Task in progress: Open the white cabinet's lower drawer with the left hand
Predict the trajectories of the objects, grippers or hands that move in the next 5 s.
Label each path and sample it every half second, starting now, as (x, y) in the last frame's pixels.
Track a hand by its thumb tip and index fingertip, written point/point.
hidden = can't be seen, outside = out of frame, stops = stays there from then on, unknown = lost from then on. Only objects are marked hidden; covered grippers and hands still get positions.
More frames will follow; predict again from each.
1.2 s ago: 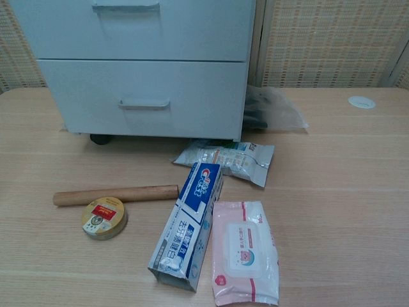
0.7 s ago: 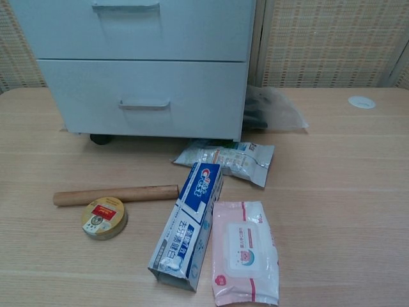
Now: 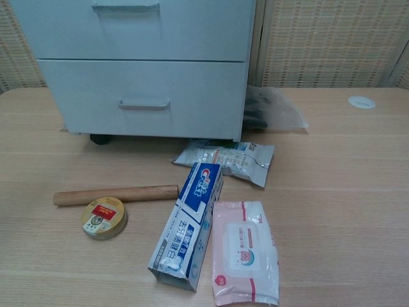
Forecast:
white drawer with handle: (138, 26) (138, 26) (138, 26) (138, 26) (137, 26) (136, 27) (132, 30) (129, 34) (126, 38) (123, 41) (119, 44)
left robot hand: outside (19, 13)/(67, 6) (70, 7)/(112, 0) (79, 10)/(119, 2) (81, 13)/(120, 5) (79, 16)/(120, 9) (67, 16)/(112, 11) (57, 20)/(105, 15) (49, 22)/(100, 19) (34, 25)/(91, 23) (18, 28)/(80, 26)

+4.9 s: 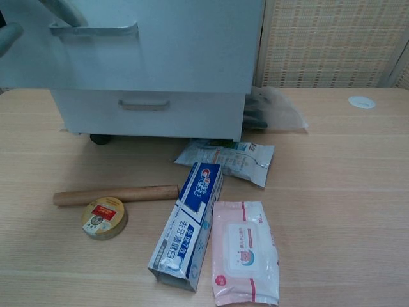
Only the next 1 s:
left robot hand: (20, 28)/(82, 26) (4, 28)/(66, 24) (0, 33)/(13, 28)

